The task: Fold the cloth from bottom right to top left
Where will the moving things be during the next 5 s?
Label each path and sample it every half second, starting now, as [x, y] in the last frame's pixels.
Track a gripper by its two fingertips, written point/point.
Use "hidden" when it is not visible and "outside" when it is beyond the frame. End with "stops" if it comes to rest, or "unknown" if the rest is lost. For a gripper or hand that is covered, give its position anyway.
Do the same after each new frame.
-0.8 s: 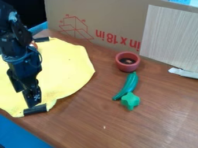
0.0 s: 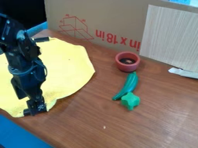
yellow cloth with black tape: [41, 74] [41, 74] [41, 74] [41, 72] [42, 65] [43, 58] [42, 54] [40, 52] [38, 49] stops
black robot gripper: [39, 113]/[33, 114] [41, 112]/[34, 111] [42, 110]/[35, 109] [42, 104]/[35, 101] [39, 75]/[32, 74] [36, 47]/[30, 47] [36, 34]/[30, 35] [36, 32]/[31, 33] [33, 26]/[29, 27] [35, 23]/[29, 24] [36, 25]/[28, 25]

